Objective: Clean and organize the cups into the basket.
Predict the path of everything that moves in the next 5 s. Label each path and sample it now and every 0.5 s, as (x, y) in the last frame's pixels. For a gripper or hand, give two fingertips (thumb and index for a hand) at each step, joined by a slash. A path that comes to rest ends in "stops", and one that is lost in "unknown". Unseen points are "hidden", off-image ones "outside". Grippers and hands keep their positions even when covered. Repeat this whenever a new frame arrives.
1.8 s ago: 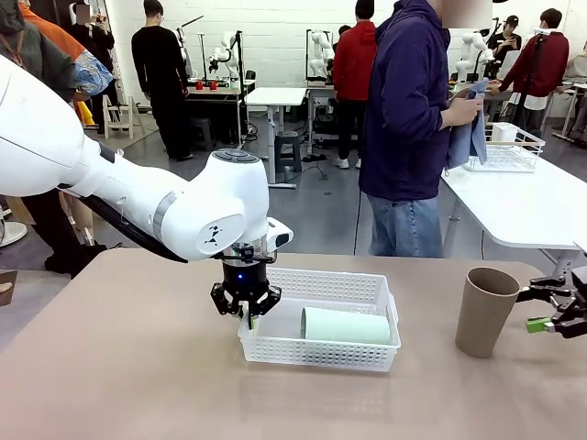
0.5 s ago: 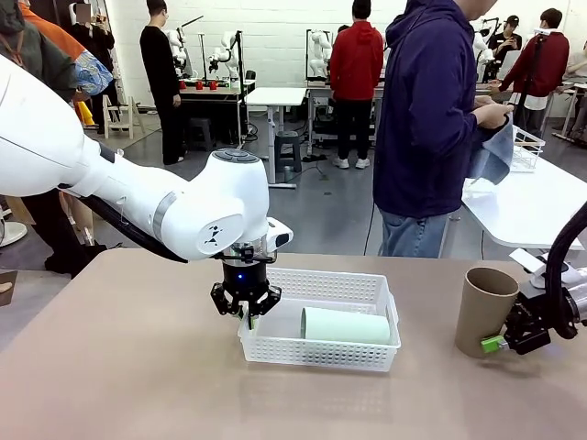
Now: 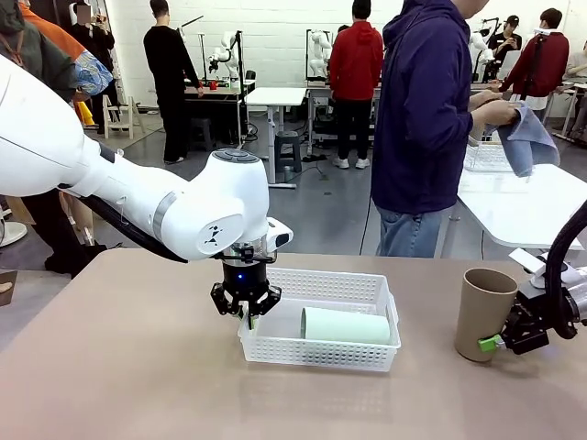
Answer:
brown cup: (484, 313) (491, 263) (496, 223) (473, 226) (414, 230) (383, 274) (356, 267) (347, 277) (343, 284) (339, 290) (341, 293)
blue cloth: (526, 139) (504, 138) (490, 138) (501, 136) (493, 124) (504, 115) (504, 151) (500, 156) hidden hidden hidden
hand on the right: (514, 104)/(519, 110) (498, 100)/(505, 107) (487, 95)/(495, 103) (492, 93)/(500, 97) (495, 95)/(502, 104) (507, 100)/(517, 108) outside outside outside outside outside
hand on the left: (494, 91)/(503, 95) (478, 93)/(486, 98) (470, 93)/(479, 98) (485, 89)/(495, 88) outside outside outside outside outside outside outside
robot's right gripper: (462, 324)/(479, 346) (463, 286)/(479, 309) (467, 240)/(479, 261) (467, 241)/(481, 262) (418, 243)/(425, 272) (397, 278)/(402, 305) (370, 272)/(375, 296) (361, 283)/(366, 305) (354, 290)/(359, 311) (349, 296)/(356, 316) (352, 296)/(360, 318)

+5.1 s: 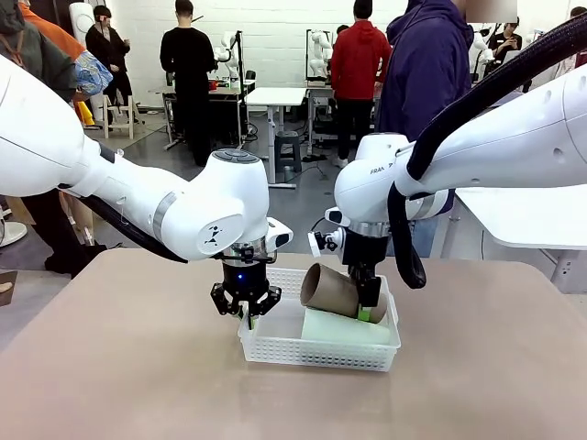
brown cup: (342, 293) (338, 305) stops
brown cup: hidden hidden hidden (491, 110) (492, 117) (507, 158) (505, 208) (491, 264) (480, 309) stops
blue cloth: hidden hidden (497, 147) (498, 134) (496, 151) (501, 143) (502, 143) (501, 146) (501, 147) (494, 138) (469, 135)
hand on the right: outside outside outside (504, 93)/(513, 98) (513, 102)/(521, 107) (523, 142)/(537, 148) (516, 188)/(530, 196) (498, 236)/(508, 247) (495, 257)/(503, 270) (526, 169)/(541, 178) (477, 99)/(486, 105)
hand on the left: outside outside outside (478, 103)/(488, 109) (482, 103)/(492, 109) (499, 105)/(509, 117) (506, 107)/(514, 121) (505, 108)/(510, 122) (504, 107)/(505, 122) (495, 102)/(498, 114) (473, 94)/(480, 99)
robot's right gripper: (354, 296)/(362, 318) (355, 295)/(363, 318) (375, 262)/(386, 287) (505, 238)/(542, 272) (543, 264)/(579, 293) (561, 253)/outside (557, 254)/(585, 279) (557, 254)/(585, 279) (558, 254)/(585, 279) (558, 254)/(585, 279) (526, 284)/(549, 305)

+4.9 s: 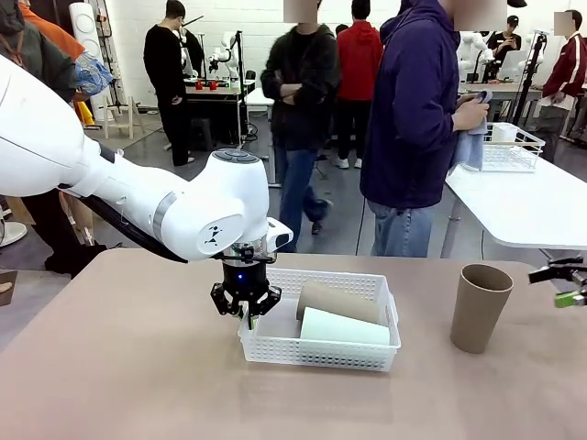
brown cup: (480, 308) (480, 308) (480, 308) (480, 308) (480, 308) (480, 309) (481, 312) (482, 274) (487, 199) stops
blue cloth: (471, 135) (463, 134) (468, 135) (474, 136) (485, 148) (496, 152) (509, 149) (518, 149) (518, 181) (511, 188) (514, 191)
hand on the right: (479, 99)/(488, 105) (471, 97)/(480, 103) (477, 99)/(486, 104) (484, 101)/(493, 104) (506, 99)/(515, 100) (534, 97)/(541, 102) (558, 117)/(565, 127) (585, 121)/(585, 131) (551, 169)/(561, 176) (526, 183)/(538, 190) (519, 188)/(533, 192)
hand on the left: (475, 94)/(482, 100) (465, 93)/(472, 96) (469, 93)/(476, 97) (473, 93)/(481, 99) (486, 100)/(495, 103) (501, 95)/(510, 99) (509, 87)/(516, 91) (528, 97)/(537, 103) outside outside outside
robot's right gripper: (536, 276)/(560, 298) (509, 294)/(531, 313) (497, 296)/(520, 317) (489, 301)/(513, 324) (471, 306)/(495, 330) (461, 320)/(479, 337) (463, 322)/(482, 339) (463, 292)/(483, 312) (468, 217)/(483, 229) (463, 215)/(478, 225) (464, 215)/(479, 226)

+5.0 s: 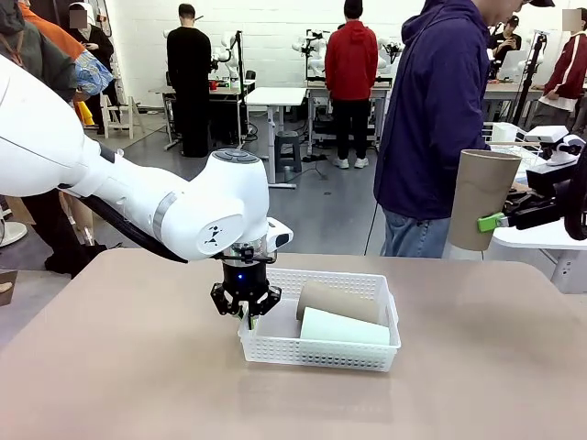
brown cup: (482, 199) (424, 226) (375, 253) (362, 278) (351, 286) (348, 288) (348, 292) stops
blue cloth: (514, 191) (521, 190) (528, 191) (531, 198) (533, 200) stops
hand on the right: (519, 188)/(533, 192) (521, 184)/(529, 192) (526, 182)/(531, 193) (540, 188)/(554, 198) (543, 193)/(559, 205) (542, 189)/(561, 199) (498, 207)/(511, 216) (445, 231)/(448, 239) outside (423, 229)/(434, 234) (428, 234)/(439, 239)
robot's right gripper: (464, 215)/(479, 226) (409, 216)/(419, 232) (387, 270)/(394, 286) (376, 286)/(382, 301) (366, 294)/(371, 310) (360, 292)/(365, 309) (360, 290)/(366, 310) (366, 270)/(373, 290) (426, 231)/(442, 253) (499, 232)/(520, 265) (511, 230)/(521, 258)

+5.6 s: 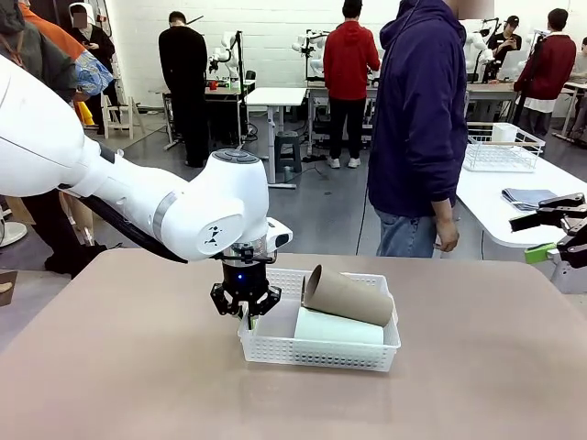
white plastic basket: (319, 320) (319, 320) (319, 320) (319, 320) (319, 320) (319, 320) (319, 320) (319, 320) (278, 312) (179, 293) (136, 293)
mint green cup: (338, 331) (338, 331) (338, 331) (338, 331) (338, 331) (338, 331) (338, 331) (338, 331) (298, 324) (199, 306) (155, 305)
brown cup: (342, 302) (342, 302) (342, 302) (342, 302) (342, 302) (342, 302) (342, 302) (342, 302) (304, 295) (211, 278) (170, 277)
brown cup: (348, 296) (348, 296) (348, 296) (348, 296) (348, 296) (348, 296) (348, 296) (347, 296) (308, 289) (211, 273) (167, 270)
robot's left gripper: (250, 325)/(247, 325) (250, 325)/(247, 325) (250, 325)/(247, 325) (250, 325)/(247, 325) (250, 325)/(247, 325) (250, 325)/(247, 325) (250, 325)/(247, 325) (250, 325)/(247, 325) (218, 321)/(215, 321) (106, 296)/(103, 295) (74, 301)/(71, 301)
robot's right gripper: (513, 228)/(526, 256) (514, 228)/(527, 256) (514, 228)/(527, 257) (514, 228)/(527, 257) (576, 219)/(585, 218) outside outside outside stops

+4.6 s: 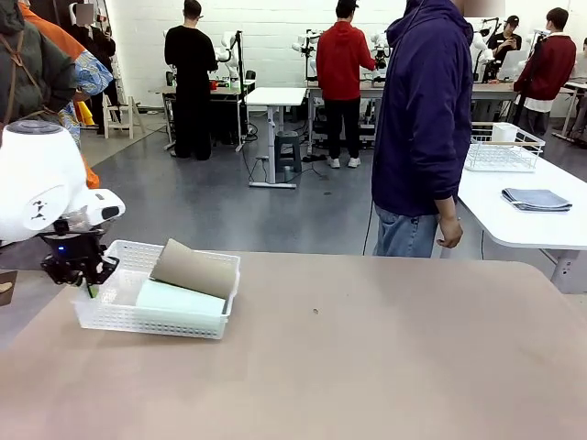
white plastic basket: (159, 290) (130, 294) (127, 292) (131, 296) stops
mint green cup: (179, 302) (150, 305) stops
brown cup: (193, 275) (164, 278) stops
brown cup: (192, 269) (161, 270) stops
robot's left gripper: (96, 294)/(93, 294) (69, 301)/(66, 301) (64, 301)/(62, 300) (83, 298)/(42, 295) (79, 297)/(40, 292) (78, 297)/(37, 290) (77, 296)/(35, 289) (57, 281)/(8, 276) (33, 247)/outside (35, 247)/outside (40, 256)/outside

